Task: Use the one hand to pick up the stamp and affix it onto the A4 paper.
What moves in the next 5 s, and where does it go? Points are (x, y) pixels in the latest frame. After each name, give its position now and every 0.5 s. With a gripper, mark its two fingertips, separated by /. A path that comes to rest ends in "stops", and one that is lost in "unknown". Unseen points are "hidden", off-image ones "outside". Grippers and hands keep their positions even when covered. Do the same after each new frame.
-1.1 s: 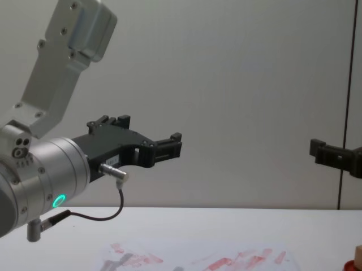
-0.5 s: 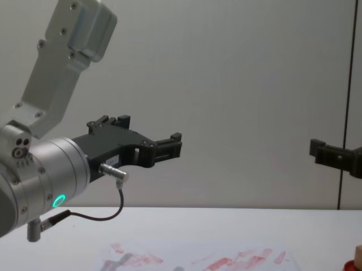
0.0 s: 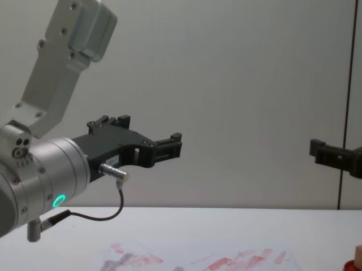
wooden stamp: (360, 259) (360, 259) (360, 259) (360, 259) (360, 259) (360, 259) (360, 259) (360, 259) (360, 259) (354, 255) (327, 238)
right gripper: (315, 147)/(361, 134) outside outside outside outside (351, 260)/(361, 248) (348, 263)/(361, 252) (347, 266)/(361, 254) (354, 265)/(361, 255) (355, 259)/(357, 253) (325, 240)/(334, 234)

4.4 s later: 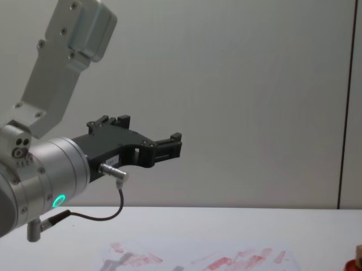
wooden stamp: (360, 259) (333, 241) (305, 224) (278, 207) (271, 227) (264, 247) (256, 267) (296, 243) (335, 218) (359, 204) hidden
right gripper: (361, 263)/(361, 256) (331, 244)/(339, 237) (301, 225)/(315, 218) (271, 205)/(292, 199) (264, 227)/(285, 221) (256, 249)/(277, 243) (249, 270)/(270, 265) (292, 246)/(305, 240) (335, 220)/(341, 215) (360, 213)/(361, 207) (360, 232)/(361, 225)

